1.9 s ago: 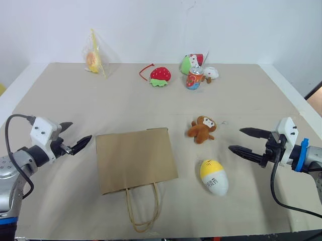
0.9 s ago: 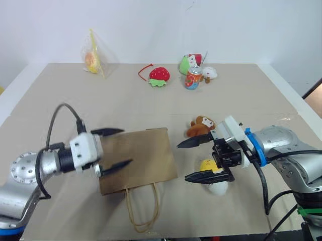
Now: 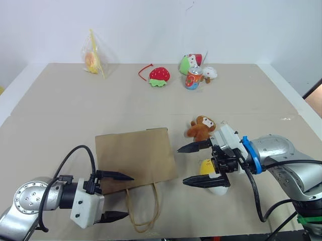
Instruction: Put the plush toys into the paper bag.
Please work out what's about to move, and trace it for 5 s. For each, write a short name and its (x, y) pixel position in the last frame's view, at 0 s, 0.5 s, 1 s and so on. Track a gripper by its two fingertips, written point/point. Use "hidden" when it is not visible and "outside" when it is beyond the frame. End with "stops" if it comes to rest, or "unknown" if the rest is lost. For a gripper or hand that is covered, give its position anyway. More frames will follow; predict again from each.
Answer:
brown paper bag: (136, 161) (136, 161) (136, 161) (136, 161) (136, 160) (136, 155) (135, 135) (135, 124) (134, 122) stops
left gripper: (134, 179)/(129, 214) (136, 178)/(131, 212) (137, 179)/(131, 212) (142, 182)/(135, 215) (149, 188)/(143, 213) (149, 184)/(146, 194) (146, 142)/(145, 146) (150, 111)/(151, 114) (146, 103)/(147, 105) stops
right gripper: (177, 151)/(182, 181) (179, 151)/(184, 181) (180, 149)/(185, 180) (180, 148)/(185, 179) (180, 149)/(184, 179) (180, 150)/(185, 180) (179, 146)/(183, 176) (162, 126)/(158, 144) (169, 124)/(164, 134) (162, 124)/(159, 131) (151, 123)/(149, 128)

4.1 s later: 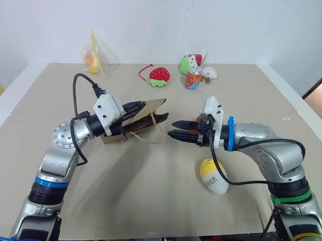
brown paper bag: (134, 122) (134, 122) (133, 122) (132, 120) (132, 120) (132, 122) (131, 121) (130, 119) (131, 122) (132, 128) (134, 131)
left gripper: (144, 102)/(146, 104) (145, 103)/(146, 105) (145, 104)/(146, 106) (145, 103)/(146, 106) (143, 99)/(144, 101) (135, 88)/(136, 90) (136, 86)/(137, 88) (142, 94)/(144, 97) (149, 120)/(150, 122) (150, 138)/(151, 140) (149, 133)/(150, 135)
right gripper: (172, 124)/(168, 133) (160, 124)/(157, 130) (149, 123)/(147, 128) (137, 122)/(136, 124) (145, 134)/(144, 136) (154, 149)/(153, 151) (162, 148)/(161, 150) (160, 122)/(160, 125) (165, 121)/(165, 124) (173, 134)/(172, 137) (166, 146)/(166, 148)

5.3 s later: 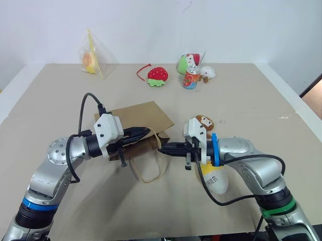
left gripper: (149, 129)/(150, 131) (151, 121)/(153, 123) (153, 112)/(154, 115) (154, 100)/(154, 104) (145, 91)/(146, 93) (143, 81)/(144, 83) (146, 75)/(147, 78) (148, 73)/(149, 77) (144, 89)/(146, 92) (147, 96)/(148, 99) (148, 98)/(149, 101)
right gripper: (158, 147)/(157, 150) (148, 140)/(147, 143) (143, 138)/(142, 141) (144, 141)/(143, 144) (145, 141)/(144, 144) (146, 140)/(145, 143) (146, 141)/(145, 144) (147, 141)/(146, 144) (159, 139)/(156, 146) (202, 133)/(197, 157) (210, 163)/(208, 182)

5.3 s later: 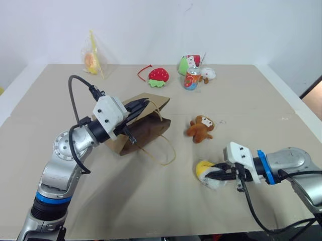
yellow and white capsule plush: (211, 175) (167, 133) (150, 131) (137, 132) (130, 131) stops
brown monkey plush: (202, 129) hidden hidden (202, 129) (200, 128) (199, 128) (197, 126) (179, 126) (150, 130) (145, 128) (150, 133)
left gripper: (148, 98)/(149, 101) (147, 92)/(148, 95) (147, 92)/(149, 95) (148, 91)/(149, 94) (149, 91)/(151, 94) (150, 91)/(152, 94) (150, 92)/(152, 94) (151, 92)/(153, 95) (151, 92)/(153, 94) stops
right gripper: (210, 166)/(205, 176) (168, 124)/(161, 131) (148, 124)/(143, 130) (136, 116)/(130, 135) (184, 112)/(175, 130) (195, 122)/(188, 134) (194, 125)/(189, 131) (178, 125)/(172, 134) (149, 127)/(144, 137) (139, 121)/(135, 133) (141, 122)/(137, 144)

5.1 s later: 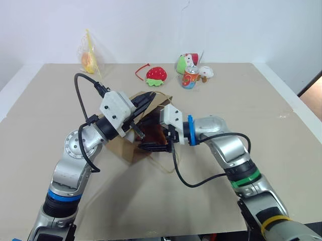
brown paper bag: (138, 127) (138, 127) (138, 127) (142, 125) (157, 118) (156, 122) (151, 122) (150, 122) stops
yellow and white capsule plush: (128, 132) (128, 132) (128, 132) (134, 132) (154, 134) (151, 136) (147, 135) (146, 135) (146, 135) hidden hidden
brown monkey plush: (150, 134) (149, 133) (149, 133) (154, 130) (172, 119) (158, 123) (153, 123) (152, 123) (152, 123) (151, 123) (149, 123)
left gripper: (154, 92)/(156, 94) (154, 92)/(156, 94) (153, 91)/(155, 93) (153, 88)/(155, 90) (150, 73)/(152, 76) (152, 75)/(154, 77) (147, 81)/(149, 83) (129, 89)/(136, 98) (112, 104)/(129, 123) (112, 112)/(128, 134) (114, 114)/(130, 139)
right gripper: (141, 122)/(137, 146) (171, 132)/(168, 154) (171, 144)/(166, 155) (174, 140)/(173, 142) (190, 108)/(189, 111) (187, 107)/(185, 113) (196, 73)/(188, 90) (192, 95)/(187, 111) (173, 129)/(171, 139) (152, 135)/(151, 139) (134, 130)/(133, 133)

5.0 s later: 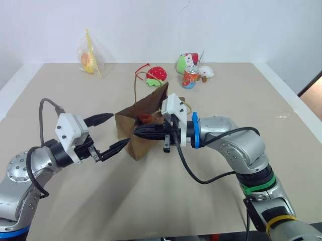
brown paper bag: (148, 122) (148, 121) (146, 120) (146, 120) (146, 120) (148, 123) (149, 123) (150, 123) (149, 124) (157, 131) (165, 137)
left gripper: (114, 114)/(130, 139) (110, 113)/(127, 136) (103, 112)/(121, 133) (110, 112)/(127, 131) (114, 110)/(128, 129) (121, 118)/(135, 140) (125, 117)/(136, 134) (128, 117)/(132, 121) (126, 119)/(129, 121) (130, 122)/(133, 125) (134, 126)/(137, 130)
right gripper: (134, 130)/(133, 133) (146, 147)/(145, 150) (134, 136)/(133, 139) (133, 133)/(132, 136) (135, 133)/(134, 136) (136, 133)/(135, 136) (136, 133)/(135, 136) (143, 130)/(142, 136) (172, 114)/(170, 135) (196, 103)/(196, 128) (211, 99)/(211, 125)

